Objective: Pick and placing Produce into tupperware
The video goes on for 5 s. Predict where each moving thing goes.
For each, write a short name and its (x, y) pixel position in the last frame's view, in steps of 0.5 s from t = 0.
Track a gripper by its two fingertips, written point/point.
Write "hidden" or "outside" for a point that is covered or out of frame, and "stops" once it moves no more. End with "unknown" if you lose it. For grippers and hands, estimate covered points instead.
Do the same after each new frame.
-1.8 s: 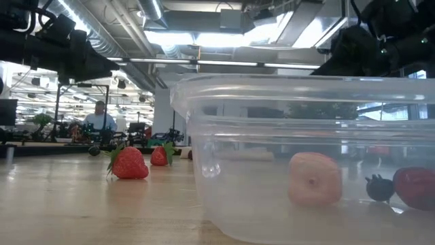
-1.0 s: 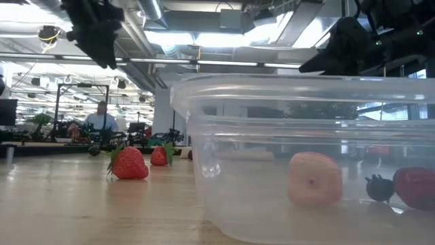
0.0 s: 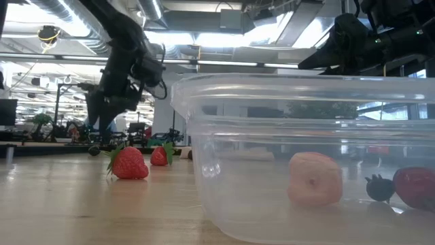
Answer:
dark cherry with stem: (94, 150) (94, 150) (94, 150) (94, 150) (94, 150) (94, 150) (94, 150) (95, 150) (98, 148) (127, 110) (168, 60)
robot's left gripper: (92, 124)/(101, 130) (95, 136)/(105, 140) (93, 143)/(102, 148) (91, 144)/(101, 149) (92, 145)/(102, 150) (85, 150)/(95, 156) (85, 152)/(95, 158) (89, 155)/(94, 157) (94, 153)/(98, 155) (131, 113)/(135, 108) outside
robot's right gripper: (297, 70)/(299, 86) (297, 70)/(299, 86) (297, 70)/(299, 86) (297, 70)/(299, 86) (297, 70)/(299, 86) (298, 70)/(299, 86) (298, 70)/(299, 86) (298, 70)/(299, 86) (298, 70)/(299, 86) (298, 69)/(299, 85) (303, 60)/(299, 81)

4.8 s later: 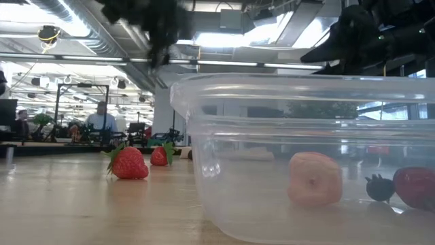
dark cherry with stem: (156, 64) (186, 53) (217, 42) (229, 78) (237, 127) (245, 175) (257, 175) (260, 176) stops
pink peach-like fruit: (315, 179) (315, 179) (315, 179) (343, 184) (379, 189) (415, 195) stops
robot's left gripper: (192, 38)/(193, 27) outside (318, 6)/outside (311, 80)/(324, 63) (289, 102)/(303, 85) (286, 70)/(300, 44) (208, 4)/outside (162, 39)/(162, 38) (136, 104)/(138, 105) (134, 129)/(136, 129) (133, 129)/(140, 129)
robot's right gripper: (300, 64)/(298, 82) (303, 60)/(299, 81) (304, 61)/(300, 82) (308, 74)/(304, 93) (308, 75)/(304, 94) (308, 75)/(305, 94) (308, 75)/(305, 94) (307, 73)/(304, 93) (302, 77)/(303, 94) stops

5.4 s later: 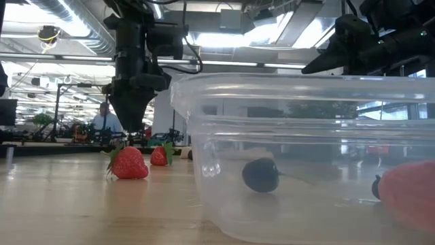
robot's left gripper: (128, 129)/(138, 130) (123, 136)/(132, 137) (125, 147)/(133, 148) (126, 147)/(134, 148) (129, 147)/(137, 147) (124, 154)/(132, 155) (124, 154)/(132, 155) (121, 162)/(128, 164) (117, 162)/(123, 164) (116, 163)/(119, 164) (125, 157)/(127, 157)

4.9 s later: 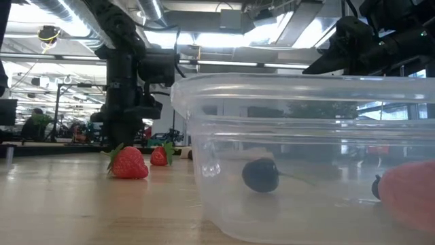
robot's left gripper: (117, 162)/(120, 163) (179, 111)/(181, 110) outside (330, 12)/(333, 4) (320, 130)/(325, 126) (315, 135)/(337, 117) (278, 64)/(294, 18) (220, 73)/(228, 61) (193, 121)/(200, 121) (186, 152)/(189, 156) (193, 154)/(197, 158)
robot's right gripper: (302, 78)/(304, 96) (302, 78)/(304, 96) (302, 78)/(304, 96) (304, 83)/(306, 100) (311, 98)/(314, 113) (312, 99)/(314, 113) (311, 98)/(314, 113) (308, 92)/(311, 108) stops

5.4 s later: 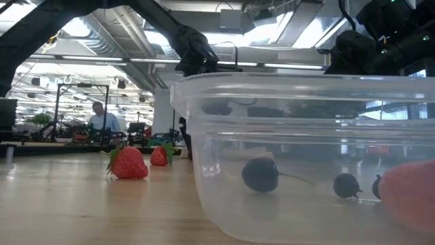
dark cherry with stem: (261, 176) (261, 176) (261, 176) (261, 176) (261, 176) (261, 176) (261, 176) (261, 176) (240, 176) (237, 178) (234, 181)
blackberry: (193, 155) (193, 155) (193, 155) hidden hidden hidden hidden hidden (345, 195) (347, 194) (348, 193)
robot's left gripper: (192, 154)/(196, 158) (192, 155)/(195, 157) (192, 155)/(194, 157) (219, 115)/(221, 115) outside outside (281, 85)/(290, 73) (266, 125)/(275, 118) (275, 121)/(291, 108) (240, 15)/outside (216, 22)/(222, 0)
robot's right gripper: (308, 94)/(311, 110) (308, 94)/(311, 110) (308, 94)/(311, 110) (308, 94)/(312, 110) (310, 95)/(312, 111) (310, 95)/(313, 111) (310, 95)/(313, 111) (314, 101)/(316, 116) stops

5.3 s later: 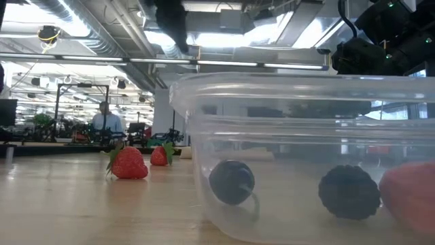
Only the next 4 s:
red strawberry: (161, 156) (161, 156) (161, 156) (161, 156) (161, 156) (161, 156) (177, 140) hidden hidden
robot's left gripper: (187, 52)/(187, 40) (175, 118)/(169, 116) (173, 138)/(167, 138) (171, 145)/(164, 146) (168, 167)/(160, 171) (165, 168)/(161, 170) (181, 150)/(178, 150) outside outside

